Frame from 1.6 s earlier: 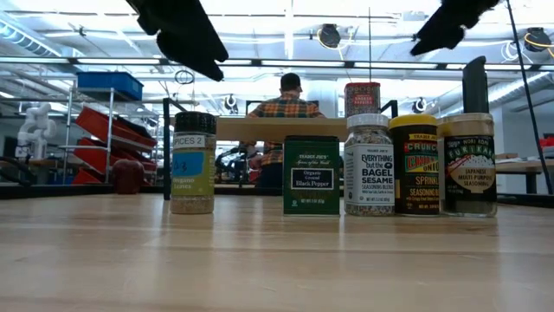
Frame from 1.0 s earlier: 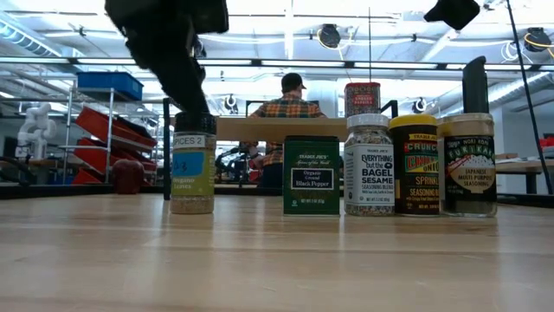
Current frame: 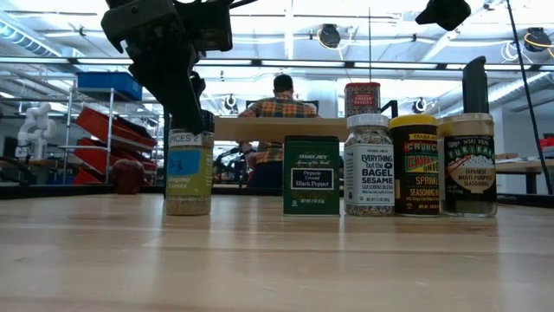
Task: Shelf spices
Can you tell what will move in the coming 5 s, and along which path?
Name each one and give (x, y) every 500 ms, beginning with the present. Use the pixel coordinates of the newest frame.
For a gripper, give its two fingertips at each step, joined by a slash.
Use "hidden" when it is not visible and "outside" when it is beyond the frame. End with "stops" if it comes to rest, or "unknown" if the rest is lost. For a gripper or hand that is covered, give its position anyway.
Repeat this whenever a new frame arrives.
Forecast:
oregano jar with black lid: (190, 163) (217, 115) (244, 66) (276, 29) (302, 50) (315, 64) (314, 70) (319, 83) (324, 92) (328, 96) (331, 96)
robot's left gripper: (204, 140)/(198, 133) (202, 137)/(197, 128) (232, 72)/(232, 52) (275, 19)/(281, 4) (292, 20)/(301, 9) (315, 57)/(324, 46) (310, 57)/(319, 47) (316, 78)/(326, 68) (319, 80)/(329, 71) (324, 85)/(334, 76) (326, 82)/(339, 71)
robot's right gripper: outside/(417, 21) outside/(415, 26) (435, 31)/(413, 55) (443, 11)/(417, 40) (442, 11)/(418, 38) (442, 16)/(419, 43) (439, 40)/(416, 64) stops

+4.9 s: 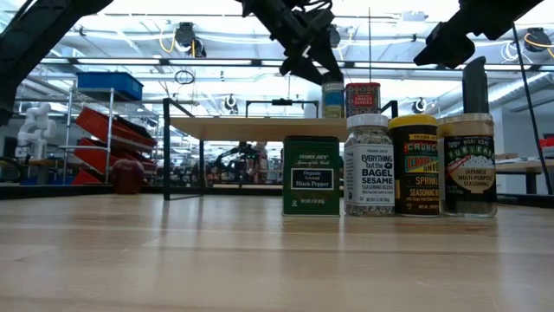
green black pepper tin: (312, 176) (312, 176) (312, 176) (312, 176) (312, 176) (312, 176) (312, 176) (310, 175) (302, 118) (298, 44) (299, 40)
robot's left gripper: (325, 83)/(338, 72) (319, 63)/(331, 51) (296, 12)/outside (301, 92)/(311, 84) (316, 116)/(334, 105) (317, 136)/(336, 134) (316, 156)/(330, 159) (317, 150)/(326, 150) (306, 130)/(311, 129) (308, 31)/(310, 22) (304, 24)/(307, 20)
robot's right gripper: (439, 37)/(416, 62) (439, 37)/(416, 62) (448, 29)/(422, 58) (464, 11)/(431, 47) (465, 7)/(431, 43) (465, 7)/(431, 43) (465, 7)/(431, 43) (462, 12)/(429, 45) (454, 15)/(422, 47) stops

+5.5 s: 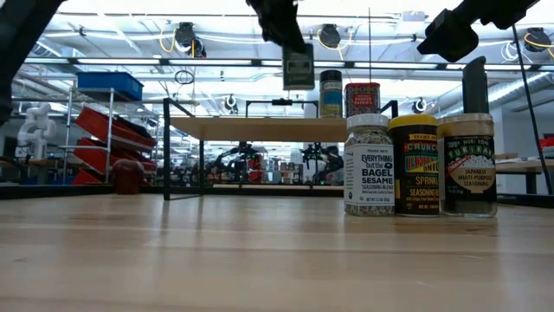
green black pepper tin: (299, 67) (300, 79) (301, 92) (301, 101) stops
robot's left gripper: (301, 54)/(304, 50) (300, 83)/(302, 81) (301, 84)/(303, 80) (305, 92)/(307, 89) (304, 92)/(307, 87) (295, 36)/(299, 27) outside (367, 71)/(383, 77) (292, 10)/(315, 28) (292, 103)/(313, 118) (387, 2)/outside
robot's right gripper: (453, 19)/(420, 50) (453, 19)/(420, 50) (453, 18)/(420, 50) (453, 18)/(421, 50) (453, 19)/(421, 50) (452, 18)/(421, 50) (452, 15)/(423, 52) outside/(467, 33) outside/(484, 19) outside/(473, 17) outside/(464, 16)

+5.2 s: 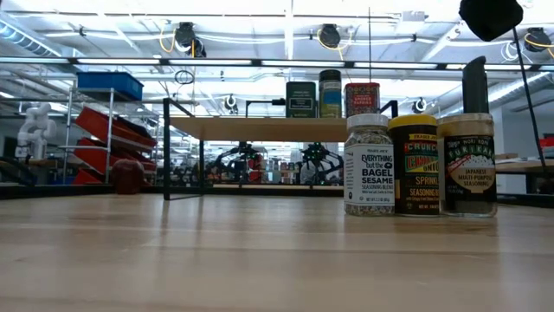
bagel seasoning jar with white lid: (369, 165) (369, 165) (369, 165) (369, 165) (369, 165) (369, 165) (369, 165) (371, 165) (369, 156) (364, 140) (345, 107)
robot's left gripper: outside outside (252, 21)/outside (304, 47)/(314, 25) (334, 91)/(354, 71) (345, 123)/(369, 112) (353, 119)/(377, 100) (372, 127)/(400, 110) (373, 132)/(397, 120) (376, 131)/(392, 124) (357, 73)/(370, 58)
robot's right gripper: outside/(464, 15) outside/(445, 9) outside/(441, 2) stops

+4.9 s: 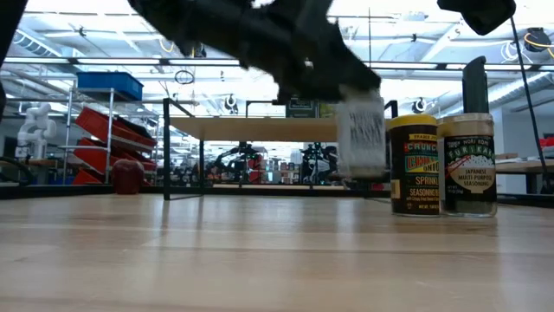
bagel seasoning jar with white lid: (360, 128) (285, 22) (260, 53) (267, 85) (269, 94) stops
robot's left gripper: (364, 96)/(379, 85) outside (267, 33)/(267, 23) (273, 68)/(274, 59) (276, 80)/(277, 71) (277, 78)/(278, 71) (276, 80)/(278, 71) (275, 64)/(279, 57) outside (333, 34)/(344, 16) (375, 77)/(398, 59)
robot's right gripper: outside/(441, 3) outside/(441, 3) outside/(441, 4) outside/(441, 5) outside/(442, 5) outside/(441, 5) outside/(441, 5) outside/(442, 5) outside/(447, 32) (454, 17)/(437, 47) (476, 40)/(455, 67)

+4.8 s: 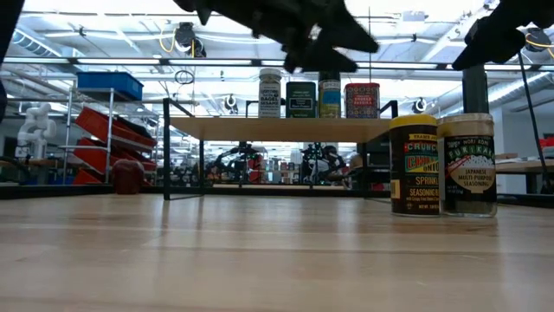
dark seasoning jar with yellow lid: (415, 165) (415, 165) (415, 165) (415, 165) (415, 165) (415, 165) (415, 166) (395, 131) (374, 96) (346, 62) (286, 33)
robot's left gripper: (357, 66)/(375, 47) (389, 103)/(417, 89) (397, 110)/(428, 97) (399, 120)/(430, 107) (406, 123)/(436, 108) (410, 125)/(441, 111) (412, 126)/(433, 118) (407, 123)/(427, 115) (399, 94)/(417, 81) (354, 22)/outside outside
robot's right gripper: (476, 41)/(455, 67) (480, 39)/(457, 67) (475, 34)/(453, 63) (470, 31)/(450, 60) (469, 31)/(449, 60) (465, 25)/(444, 54) (464, 23)/(444, 53) stops

